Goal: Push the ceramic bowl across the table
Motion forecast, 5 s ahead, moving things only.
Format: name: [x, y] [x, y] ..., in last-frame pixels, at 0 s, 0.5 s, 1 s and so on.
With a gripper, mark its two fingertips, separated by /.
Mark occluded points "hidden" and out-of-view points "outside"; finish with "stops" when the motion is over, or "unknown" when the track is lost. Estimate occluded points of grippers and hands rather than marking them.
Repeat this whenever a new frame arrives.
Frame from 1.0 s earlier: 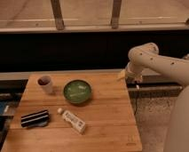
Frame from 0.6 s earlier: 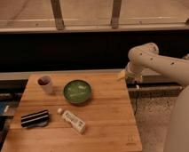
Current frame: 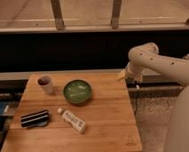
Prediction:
green ceramic bowl: [77, 92] [77, 92] [77, 92] [77, 92] [77, 92] [77, 92] [77, 92] [77, 92] [77, 92] [74, 93] [66, 95]
robot's right gripper: [118, 80]/[137, 80] [118, 80]/[137, 80] [119, 80]/[137, 80] [123, 81]/[130, 80] [114, 81]/[115, 81] [112, 84]/[113, 84] [109, 86]/[110, 85] [103, 90]/[104, 89] [99, 91]/[100, 91] [91, 92]/[92, 92] [85, 94]/[85, 93]

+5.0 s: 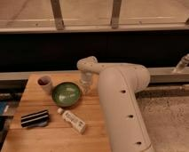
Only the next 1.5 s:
green ceramic bowl: [66, 95] [63, 96] [60, 96] [57, 97]
robot's right gripper: [85, 94]/[85, 93] [79, 95]/[80, 94] [74, 98]/[75, 97] [77, 93]/[78, 93]

